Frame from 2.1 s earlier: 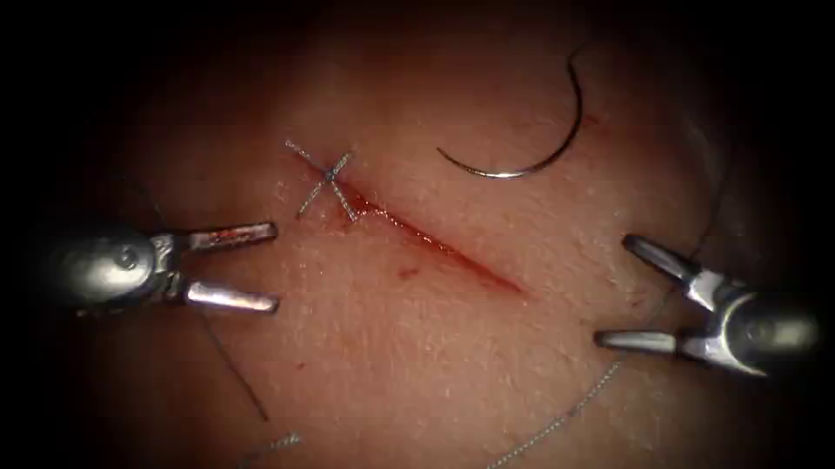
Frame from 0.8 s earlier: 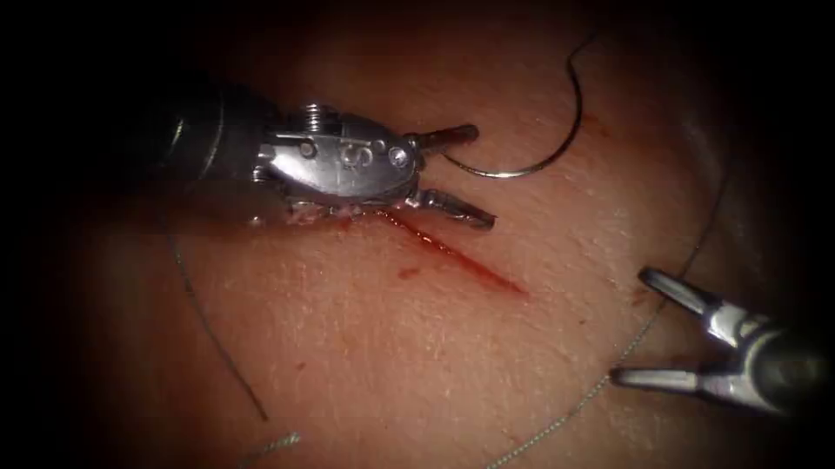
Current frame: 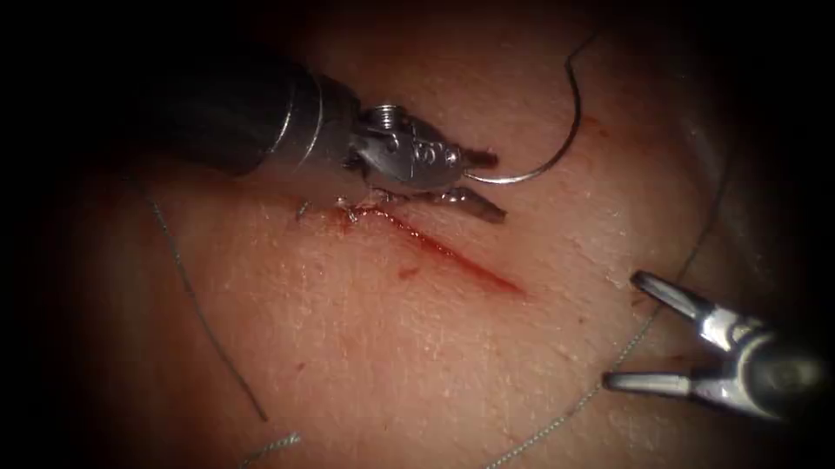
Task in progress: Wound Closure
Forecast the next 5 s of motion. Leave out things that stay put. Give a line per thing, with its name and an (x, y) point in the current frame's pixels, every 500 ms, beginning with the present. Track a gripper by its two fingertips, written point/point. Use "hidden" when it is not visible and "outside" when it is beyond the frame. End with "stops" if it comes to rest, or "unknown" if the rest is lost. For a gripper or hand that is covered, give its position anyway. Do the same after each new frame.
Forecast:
curved suture needle with thread: (538, 150) (485, 178) (420, 225) (415, 228) (421, 239) (425, 241) (433, 239) (441, 238) (413, 260) (386, 281) (368, 288)
left gripper: (497, 160)/(504, 216) (445, 206)/(448, 224) (378, 246)/(380, 266) (372, 249)/(373, 270) (375, 261)/(375, 282) (372, 248)/(375, 289) (360, 204)/(369, 295) (348, 160)/(363, 301) (362, 215)/(371, 310) (375, 269)/(380, 318) (388, 306)/(389, 321)
right gripper: (633, 278)/(603, 380) (628, 258)/(602, 355) (614, 189)/(599, 268) (527, 157)/(516, 239) (462, 136)/(448, 217) (438, 150)/(423, 221) (441, 170)/(433, 221) (444, 190)/(442, 220) (420, 220)/(422, 252) (396, 250)/(402, 283) (389, 251)/(391, 305)

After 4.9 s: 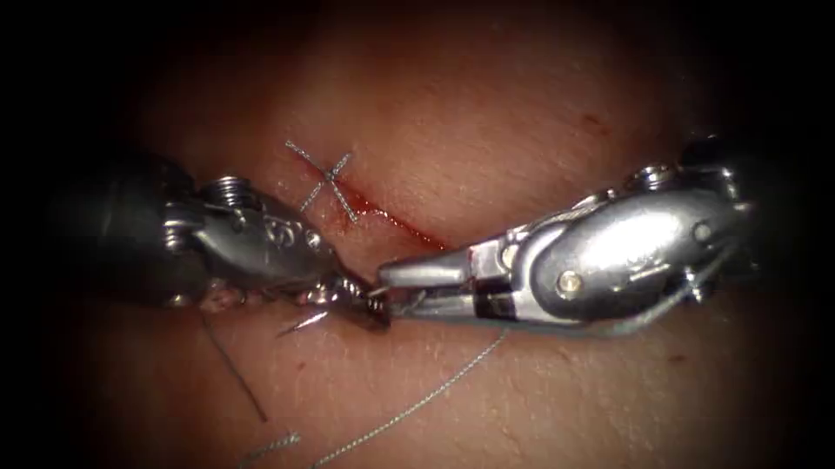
curved suture needle with thread: (365, 297) (374, 262) (384, 256) (389, 254) (382, 254) (440, 181) (418, 135) (385, 122) (389, 122) (385, 127) (357, 176)
left gripper: (385, 309)/(386, 324) (397, 299)/(397, 311) (410, 292)/(411, 305) (413, 292)/(415, 304) (407, 267)/(413, 295) (337, 194)/(384, 330) (344, 229)/(378, 343) (354, 245)/(382, 341) (358, 250)/(383, 340) (360, 253)/(385, 341) (366, 245)/(389, 330)
right gripper: (378, 272)/(388, 306) (417, 192)/(402, 302) (429, 146)/(374, 247) (420, 163)/(374, 233) (394, 183)/(376, 207) (448, 117)/(433, 141) (415, 73)/(406, 96) (380, 63)/(373, 83) (388, 61)/(380, 82) (380, 65)/(372, 85) (360, 106)/(356, 127)

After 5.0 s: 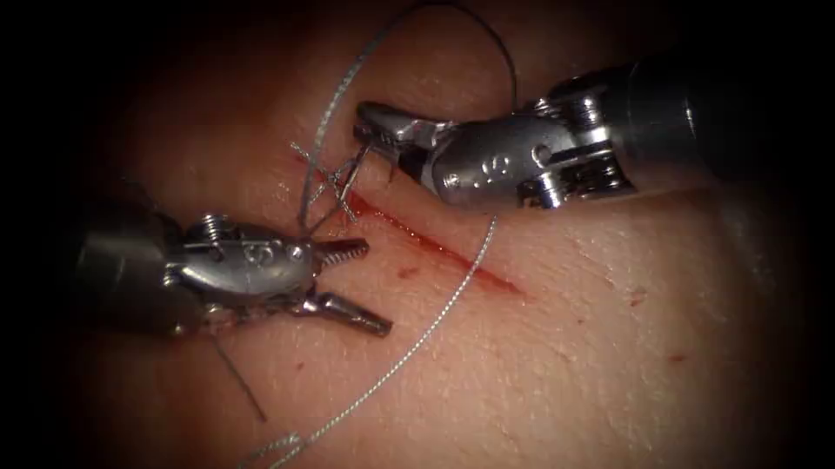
curved suture needle with thread: (355, 180) (357, 177) (367, 175) (398, 162) (410, 154) (412, 150) (400, 163) (378, 184) (354, 213) (362, 217) (375, 207)
left gripper: (367, 245)/(389, 330) (365, 249)/(384, 323) (362, 252)/(378, 321) (359, 253)/(375, 318) (361, 253)/(376, 318) (359, 252)/(373, 318) (348, 254)/(361, 321) (328, 260)/(338, 326) (309, 267)/(318, 333) (308, 270)/(314, 338) (332, 252)/(331, 328)
right gripper: (359, 109)/(355, 130) (363, 113)/(359, 134) (368, 118)/(363, 138) (390, 109)/(382, 130) (408, 96)/(398, 118) (415, 94)/(404, 114) (409, 102)/(398, 120) (381, 131)/(373, 146) (352, 164)/(346, 177) (373, 168)/(357, 196) (405, 159)/(388, 198)

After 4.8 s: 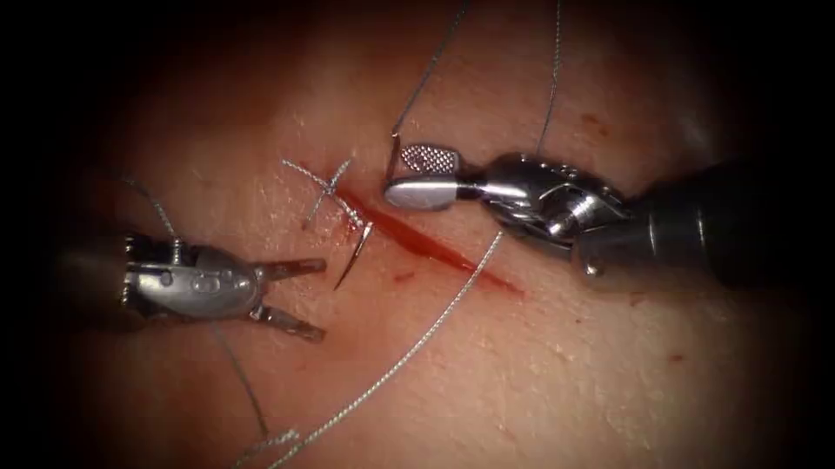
curved suture needle with thread: (374, 208) (378, 204) (389, 194) (393, 192) (394, 194) (379, 213) (355, 241) (342, 208) (330, 166) (319, 123) (331, 116)
left gripper: (325, 264)/(324, 337) (347, 231)/(346, 307) (372, 236)/(371, 264) (374, 234)/(372, 270) (386, 240)/(382, 305) (389, 267)/(385, 322) (381, 303)/(380, 329) (367, 241)/(367, 266) (353, 165)/(353, 193) (339, 88)/(339, 121) (333, 98)/(334, 127)
right gripper: (402, 155)/(384, 194) (410, 166)/(396, 206) (403, 175)/(390, 216) (401, 179)/(388, 220) (401, 180)/(388, 220) (403, 180)/(390, 222) (404, 181)/(391, 224) (406, 195)/(394, 243) (409, 212)/(397, 264) (411, 228)/(400, 285) (404, 219)/(388, 259)

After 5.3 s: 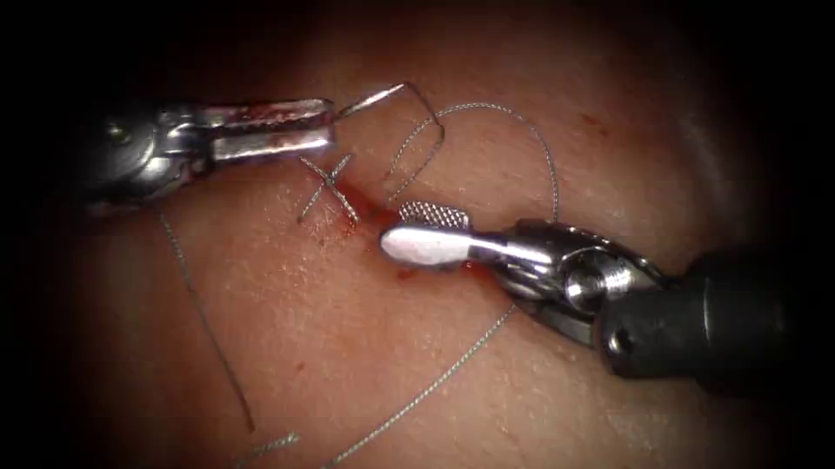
curved suture needle with thread: (339, 115) (341, 179) (336, 187) (344, 194) (377, 202) (410, 176) (420, 160) (420, 157) (423, 162) stops
left gripper: (331, 109)/(333, 137) (322, 206)/(325, 234) (319, 225)/(323, 252) (307, 224)/(305, 283) (288, 191)/(277, 335) (326, 259)/(325, 290) (331, 267)/(331, 284) (353, 252)/(353, 268) (381, 222)/(380, 235) (386, 217)/(384, 227) (373, 230)/(371, 241)
right gripper: (399, 212)/(381, 241) (373, 200)/(360, 215) (337, 178)/(328, 181) (334, 167)/(328, 171) (377, 163)/(372, 172) (427, 112)/(419, 125) (434, 81)/(420, 99) (430, 77)/(416, 95) (433, 80)/(419, 98) (441, 83)/(427, 101) (434, 87)/(420, 105)

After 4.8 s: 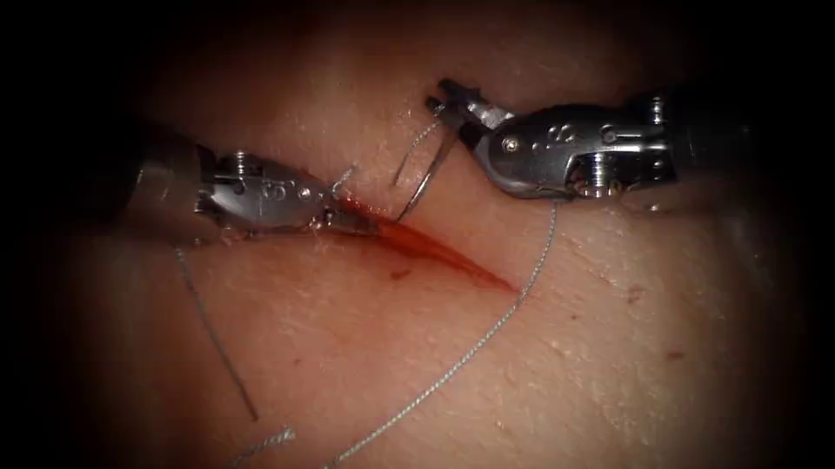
curved suture needle with thread: (428, 165) (419, 168) (410, 171) (407, 173) (406, 171) (411, 168) (412, 171) (406, 178) (403, 176) (398, 175) (393, 181)
left gripper: (380, 223)/(377, 233) (363, 240)/(361, 253) (347, 258)/(344, 272) (334, 270)/(330, 284) (335, 271)/(333, 285) (336, 273)/(333, 287) stops
right gripper: (441, 83)/(427, 102) (424, 92)/(410, 111) (407, 100)/(394, 120) (401, 104)/(388, 124) (403, 107)/(389, 126) (410, 102)/(395, 122) (409, 105)/(395, 126) (400, 114)/(387, 134) (396, 112)/(383, 132) (393, 112)/(380, 133) (393, 119)/(377, 138)

